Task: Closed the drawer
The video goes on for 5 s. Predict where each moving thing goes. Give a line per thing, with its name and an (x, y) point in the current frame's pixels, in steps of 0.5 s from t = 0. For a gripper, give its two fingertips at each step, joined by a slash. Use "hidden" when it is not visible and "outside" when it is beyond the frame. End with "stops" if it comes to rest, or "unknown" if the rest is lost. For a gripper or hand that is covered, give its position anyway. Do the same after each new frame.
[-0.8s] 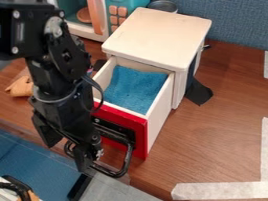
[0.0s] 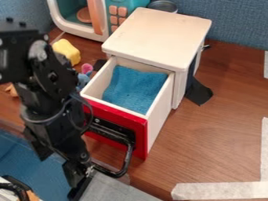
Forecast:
red-front wooden drawer: (128, 103) (128, 103) (128, 103) (129, 102) (130, 101) (132, 99) (137, 92) (140, 87) (144, 80) (149, 71) (153, 64)
black robot gripper: (42, 160)/(73, 187) (43, 169)/(73, 198) (46, 174)/(73, 199) (50, 171)/(78, 195) (54, 167)/(83, 189) (59, 163)/(88, 183) (66, 156)/(95, 174) (72, 150)/(101, 167) (78, 143)/(108, 158) (87, 132)/(116, 145) (94, 121)/(123, 133)

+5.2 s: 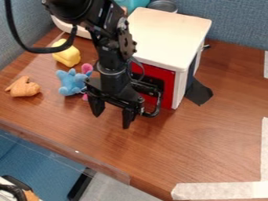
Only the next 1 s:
black robot gripper: (97, 116)/(126, 128) (96, 116)/(126, 128) (85, 120)/(118, 134)

